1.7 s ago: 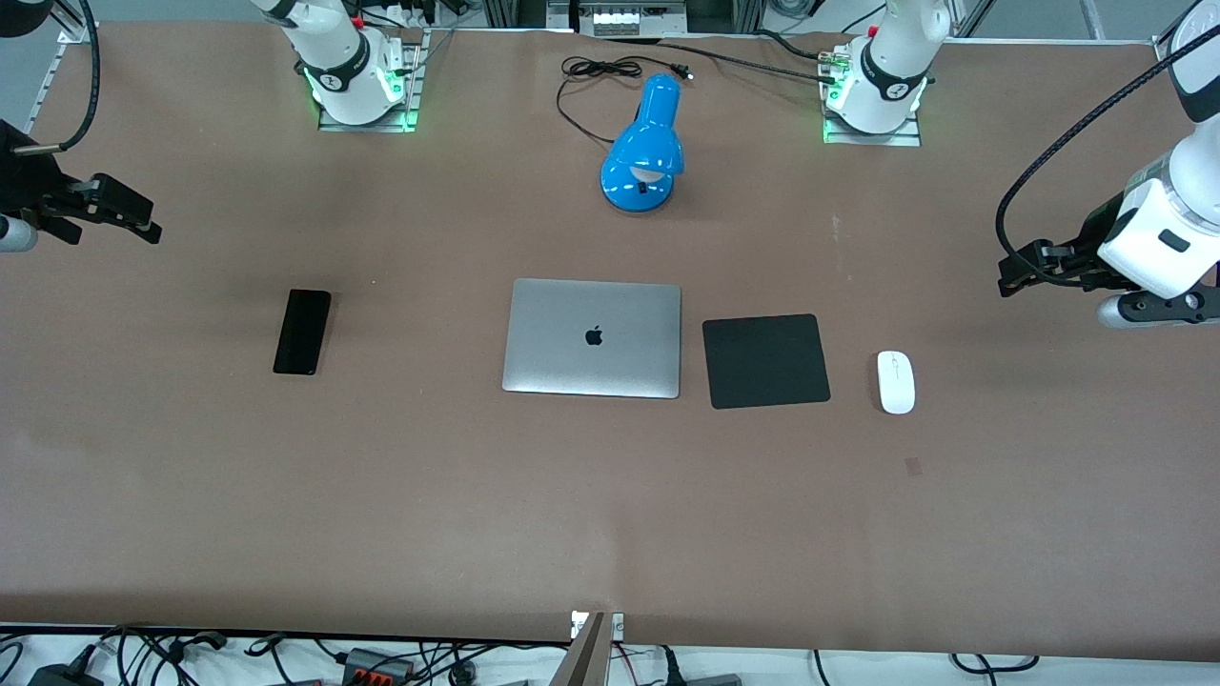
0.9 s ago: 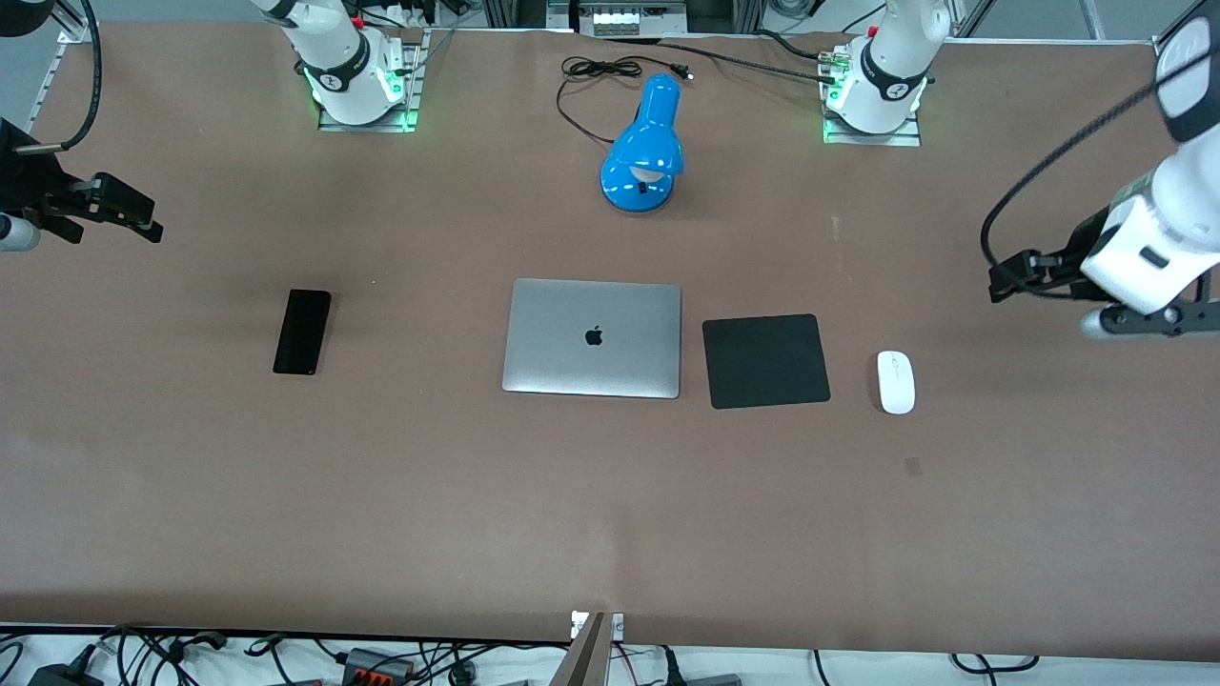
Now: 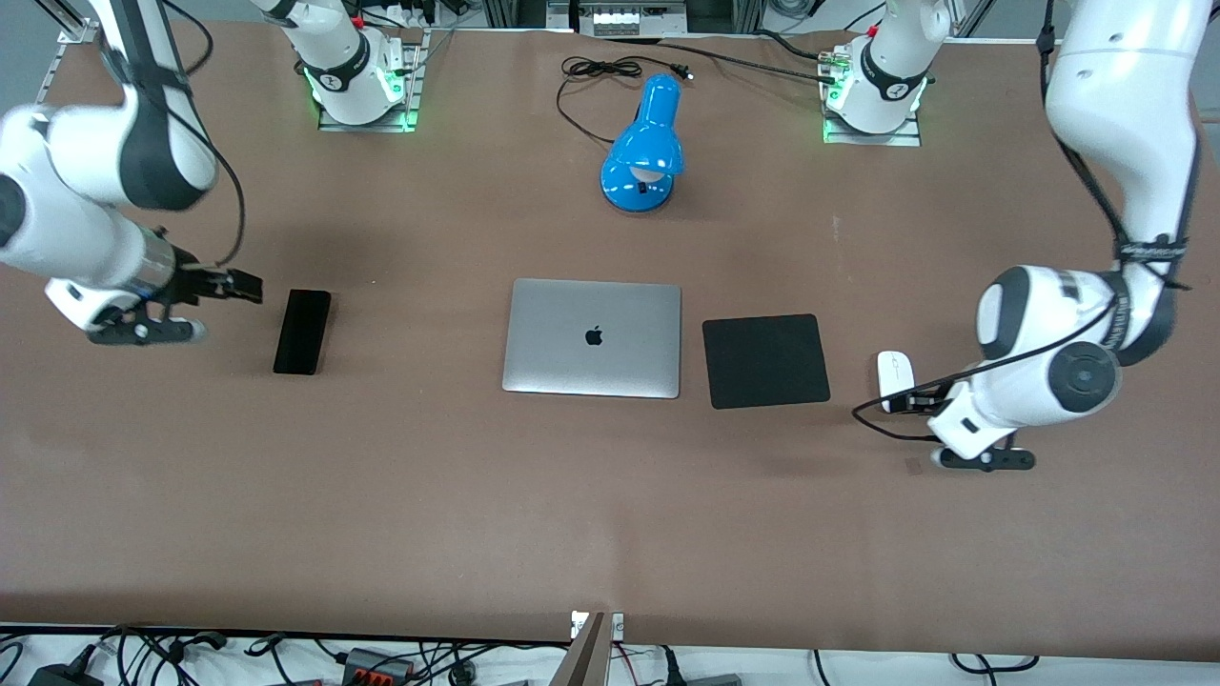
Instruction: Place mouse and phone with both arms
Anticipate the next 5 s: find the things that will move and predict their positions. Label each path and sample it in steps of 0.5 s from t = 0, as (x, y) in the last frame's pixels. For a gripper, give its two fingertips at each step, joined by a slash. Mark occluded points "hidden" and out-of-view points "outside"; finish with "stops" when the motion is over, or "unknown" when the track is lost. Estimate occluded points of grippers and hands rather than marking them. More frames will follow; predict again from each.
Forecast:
black smartphone: (303, 332) (303, 332) (303, 332) (303, 332) (303, 332) (305, 332) (306, 332) (307, 332) (309, 332) (352, 335) (407, 333)
white computer mouse: (896, 381) (896, 381) (896, 381) (896, 381) (892, 380) (856, 371) (819, 361) (789, 355) (774, 358) stops
robot's left gripper: (899, 407)/(953, 407) (872, 397)/(922, 399) (872, 387)/(922, 388) (876, 383)/(926, 386) (878, 382)/(925, 386) (884, 382)/(917, 385) (860, 377)/(893, 379) (768, 355)/(801, 358) (756, 359)/(795, 363) (840, 363)/(899, 358) (957, 340)/(1022, 322)
robot's right gripper: (197, 298)/(255, 296) (249, 328)/(299, 326) (263, 330)/(312, 335) (268, 330)/(315, 337) (275, 330)/(322, 337) (279, 328)/(325, 335) (285, 325)/(326, 331) (287, 325)/(325, 330) (288, 325)/(327, 328) (330, 334)/(371, 332) (392, 329)/(433, 327)

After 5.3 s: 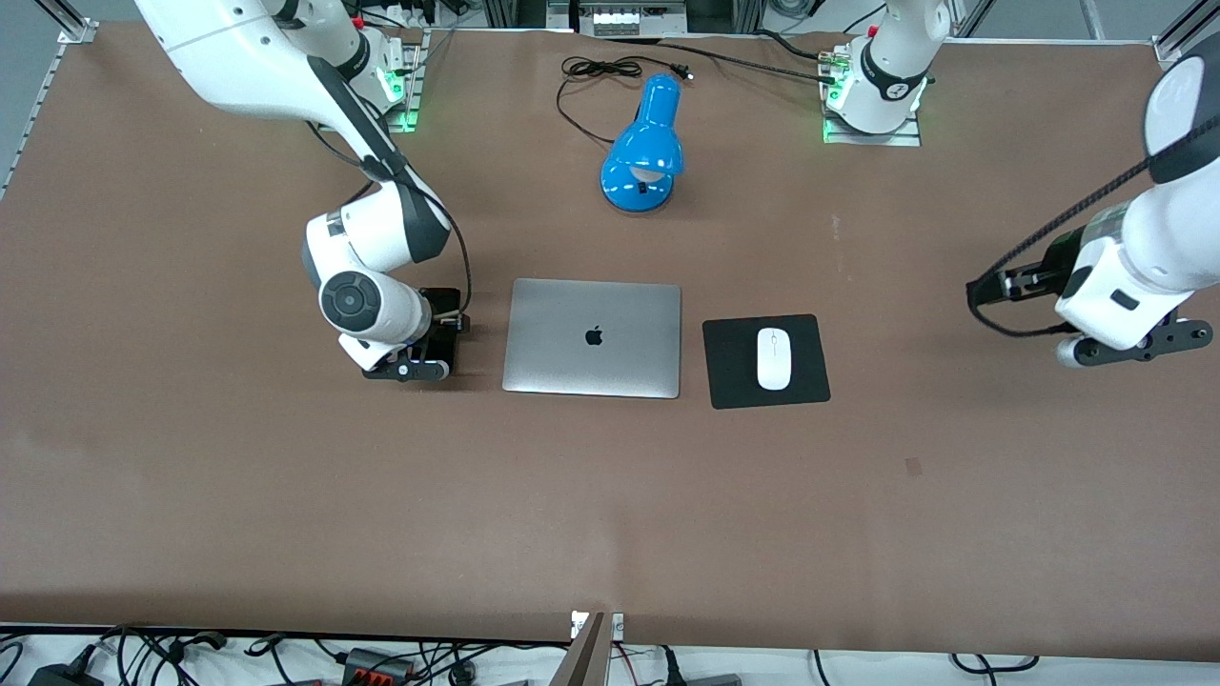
black smartphone: (437, 332) (457, 332) stops
robot's left gripper: (974, 298)/(1044, 285) (989, 294)/(1062, 289) (979, 269)/(1049, 266) (958, 271)/(1029, 271) (946, 286)/(1018, 288) (941, 286)/(1013, 288) (945, 287)/(1017, 288) (959, 284)/(1030, 274) (985, 269)/(1058, 262) (982, 257)/(1055, 250) (981, 257)/(1054, 250)
robot's right gripper: (416, 326)/(455, 327) (433, 325)/(471, 328) (446, 328)/(484, 330) (441, 329)/(488, 331) (408, 336)/(463, 340) (296, 348)/(360, 353) (171, 347)/(240, 354) (54, 333)/(132, 337) (60, 300)/(138, 302) (86, 258)/(159, 259) (91, 250)/(164, 251)

